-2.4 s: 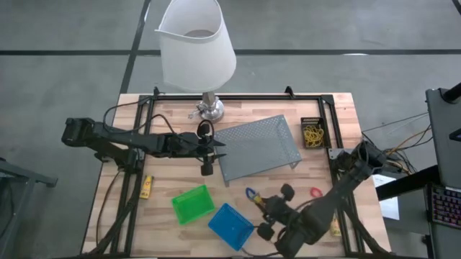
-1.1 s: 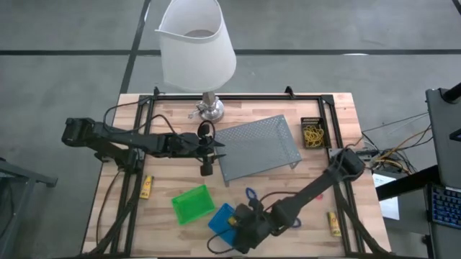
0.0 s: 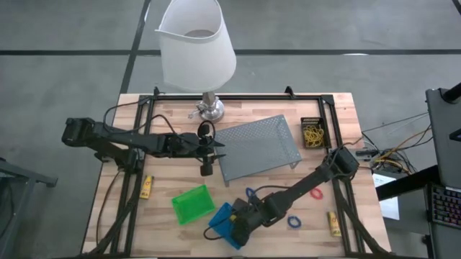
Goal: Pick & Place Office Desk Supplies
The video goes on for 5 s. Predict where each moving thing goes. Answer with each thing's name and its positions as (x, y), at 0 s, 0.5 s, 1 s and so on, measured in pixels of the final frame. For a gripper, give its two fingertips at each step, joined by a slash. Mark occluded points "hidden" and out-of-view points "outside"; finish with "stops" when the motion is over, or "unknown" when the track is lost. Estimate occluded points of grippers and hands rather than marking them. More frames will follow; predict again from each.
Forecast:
robot's right gripper: (235, 226)/(237, 222) (234, 227)/(237, 221) (233, 228)/(238, 220) (229, 222)/(233, 213) (250, 204)/(256, 197) (277, 216)/(285, 213) (307, 236)/(317, 234) (322, 244)/(332, 242) (329, 236)/(339, 235) (330, 232)/(340, 232) (334, 231)/(343, 231)

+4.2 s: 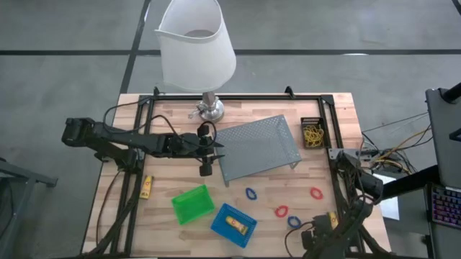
yellow tube: (334, 224) (334, 224) (334, 224) (334, 224) (334, 224) (322, 221) (320, 220) (319, 219) hidden hidden (269, 216)
robot's right gripper: (329, 233)/(338, 233) (330, 231)/(340, 231) (335, 232)/(345, 232) (338, 230)/(348, 231) (335, 231)/(344, 231) (317, 225)/(326, 224) (314, 223)/(323, 222) (316, 223)/(321, 223) (319, 224)/(322, 223) (293, 222)/(296, 221) (270, 214)/(272, 212)

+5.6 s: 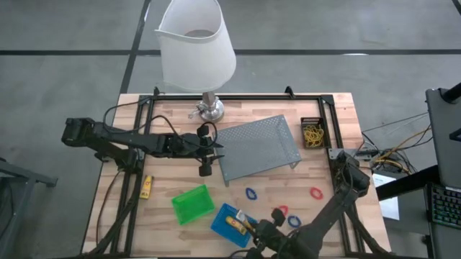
yellow tube: (246, 221) (235, 224) (233, 223) (236, 218) (236, 222) (233, 226) (231, 228) stops
robot's right gripper: (247, 227)/(249, 224) (237, 230)/(238, 227) (238, 228)/(239, 225) (240, 222)/(241, 219) (240, 227)/(241, 224) (237, 229)/(240, 222) (235, 227)/(238, 219) (232, 219)/(235, 210) (229, 211)/(230, 201) (241, 190)/(242, 180) (258, 169)/(257, 159)

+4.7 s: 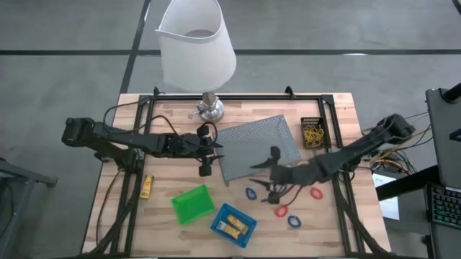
robot's left gripper: (223, 147)/(223, 156) (222, 147)/(223, 156) (222, 148)/(222, 156) (220, 149)/(220, 157) (220, 148)/(220, 157) (220, 149)/(220, 157) (213, 141)/(215, 150) (195, 141)/(198, 148) (189, 139)/(195, 146) (186, 138)/(191, 149) (186, 139)/(189, 151)
robot's right gripper: (248, 178)/(249, 168) (262, 163)/(262, 152) (265, 161)/(264, 151) (267, 150)/(268, 139) (267, 145)/(269, 134) stops

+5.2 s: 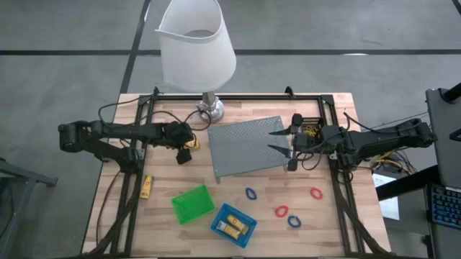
yellow tube: (189, 145) (189, 145) (189, 145) (190, 144) (193, 144) (199, 153) (208, 168) (220, 187) (225, 202) (230, 217) (233, 223)
robot's left gripper: (185, 138)/(189, 151) (183, 141)/(188, 152) (185, 144)/(188, 151) (186, 143)/(188, 149) (191, 142)/(192, 148) (200, 151)/(199, 159) (207, 165)/(206, 173) (218, 181)/(216, 190) (228, 194)/(226, 203) (229, 211)/(226, 220) (229, 219)/(227, 227)

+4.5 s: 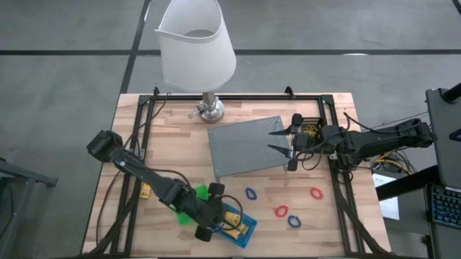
yellow tube: (230, 217) (233, 223) (236, 227) (233, 224) stops
robot's left gripper: (229, 211)/(226, 220) (229, 219)/(227, 227) (229, 218)/(226, 226) (226, 217)/(223, 224) (228, 217)/(225, 226) (227, 215)/(224, 225) (209, 192)/(209, 203) (176, 175)/(182, 183) (151, 173)/(159, 178) (150, 179)/(158, 184) (150, 187)/(150, 197)

